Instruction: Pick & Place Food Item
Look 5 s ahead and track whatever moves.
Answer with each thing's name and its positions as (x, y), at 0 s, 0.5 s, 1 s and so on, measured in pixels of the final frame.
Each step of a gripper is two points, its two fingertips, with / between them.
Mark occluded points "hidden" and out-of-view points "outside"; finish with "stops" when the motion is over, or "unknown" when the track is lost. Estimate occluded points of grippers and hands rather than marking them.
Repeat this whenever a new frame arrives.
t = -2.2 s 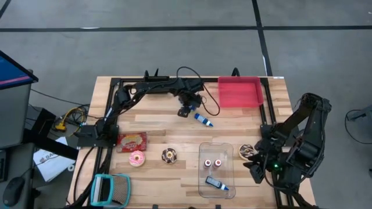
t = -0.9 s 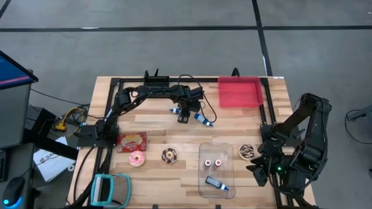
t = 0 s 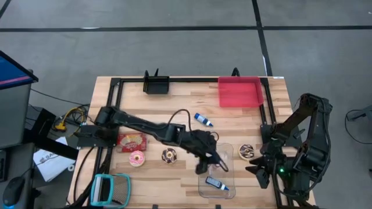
blue glue bottle: hidden (212, 174) (214, 182) (215, 191) stops
blue glue bottle: (203, 120) (203, 120) (203, 120) (203, 120) (203, 120) (203, 120) (203, 120) (203, 120) (203, 120) (199, 121) (191, 124)
blue glue bottle: (216, 183) (216, 183) (217, 179) (217, 175) stops
robot's left gripper: (219, 156)/(219, 162) (227, 176)/(227, 181) (224, 185)/(223, 193) (225, 170)/(224, 180) (202, 119)/(203, 127) (195, 111)/(193, 118) (185, 123)/(183, 130) (161, 122)/(163, 131) (158, 127)/(160, 136) (160, 130)/(162, 139) (161, 130)/(162, 139)
robot's right gripper: (246, 168)/(249, 163) (246, 171)/(249, 166) (248, 180)/(251, 174) (248, 183)/(251, 177) (246, 181)/(249, 176) (241, 175)/(245, 171) (229, 137)/(234, 132) (214, 124)/(217, 119) (206, 126)/(209, 121) (206, 126)/(209, 121) (205, 122)/(206, 120)

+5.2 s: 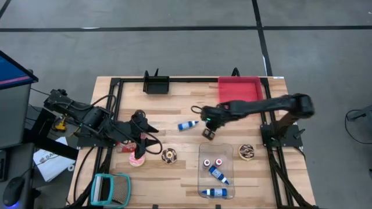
blue glue bottle: (187, 125) (186, 127) (186, 127) (186, 126) (186, 126) (186, 127) (186, 127) (187, 128) (194, 143) (207, 166) (211, 175)
robot's left gripper: (159, 132)/(160, 142) (156, 131)/(157, 140) (159, 138)/(160, 147) stops
robot's right gripper: (207, 125)/(207, 124) (209, 134)/(210, 132) (196, 130)/(196, 122) (191, 127)/(190, 120) (191, 129)/(189, 122) (191, 131)/(190, 124) (190, 129)/(190, 126) (190, 131)/(190, 128) (204, 142)/(204, 138) (215, 172)/(216, 168) (219, 186)/(222, 182)

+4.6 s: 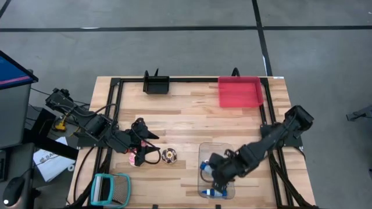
blue glue bottle: (210, 171) (211, 176) (210, 179) stops
robot's left gripper: (159, 139)/(160, 149) (159, 139)/(160, 150) (158, 144)/(158, 154) (158, 144)/(158, 154) (158, 143)/(158, 154) (151, 141)/(151, 149) (153, 126)/(151, 132) (153, 120)/(153, 125) (143, 131)/(142, 135) (144, 134)/(142, 138) (144, 135)/(143, 138)
robot's right gripper: (216, 177)/(217, 173) (218, 186)/(220, 182) (214, 186)/(216, 182) (214, 190)/(217, 185) (216, 175)/(220, 171) (216, 138)/(219, 135) (216, 132)/(220, 128) (216, 133)/(220, 129) (217, 134)/(220, 130) stops

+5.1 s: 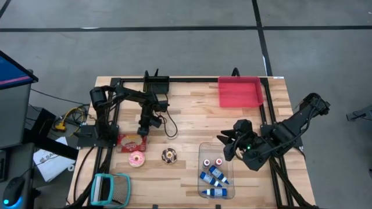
red snack packet: (132, 143) (144, 137) (155, 130) (170, 123) (188, 114) (194, 111) (195, 111) (194, 112) (196, 114) (214, 120) (210, 102)
robot's left gripper: (144, 135)/(143, 138) (145, 136)/(145, 136) (156, 125)/(156, 125) (172, 109)/(172, 109) (185, 99)/(185, 99) (186, 98)/(186, 98) (187, 98)/(187, 98) (187, 98)/(187, 98) (179, 91)/(179, 94) (145, 92)/(143, 98) (148, 103)/(147, 109)
robot's right gripper: (217, 136)/(221, 132) (217, 136)/(221, 132) (217, 135)/(221, 131) (221, 131)/(225, 128) (212, 121)/(219, 116) (201, 112)/(208, 106) (193, 105)/(199, 100) (193, 104)/(193, 103) (194, 106)/(194, 105) (211, 112)/(211, 112) (208, 100)/(208, 100)

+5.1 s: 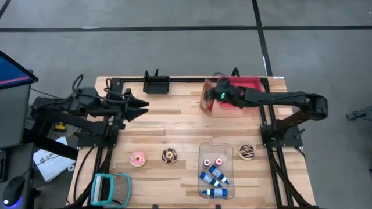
red snack packet: (208, 97) (227, 85) (240, 87) (241, 88) (236, 90) (235, 95) stops
robot's left gripper: (150, 104)/(149, 110) (161, 106)/(160, 112) (169, 106)/(169, 111) (170, 108)/(169, 114) (170, 109)/(169, 114) (170, 114)/(170, 119) (161, 136)/(162, 143) (147, 152)/(148, 159) (158, 152)/(160, 158) (165, 147)/(168, 153) (166, 148)/(169, 154)
robot's right gripper: (209, 92)/(209, 92) (236, 79)/(236, 79) (248, 81)/(248, 81) (245, 82)/(247, 84) (248, 77)/(250, 79) (235, 79)/(236, 78) (224, 99)/(224, 98) stops

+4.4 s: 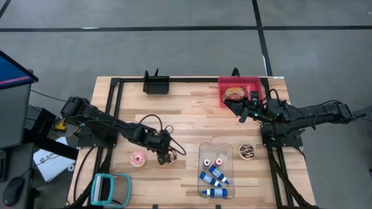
chocolate sprinkle donut: (169, 156) (169, 156) (169, 156) (169, 156) (169, 156) (169, 156) (169, 156) (169, 156) (170, 155) (171, 138) (165, 118)
robot's left gripper: (165, 147)/(168, 153) (166, 148)/(169, 154) (166, 146)/(169, 151) (165, 146)/(169, 153) (166, 146)/(169, 152) (165, 145)/(168, 151) (166, 148)/(169, 154) (167, 148)/(169, 154) (168, 151)/(170, 153) (170, 137)/(171, 138) (156, 100)/(157, 100)

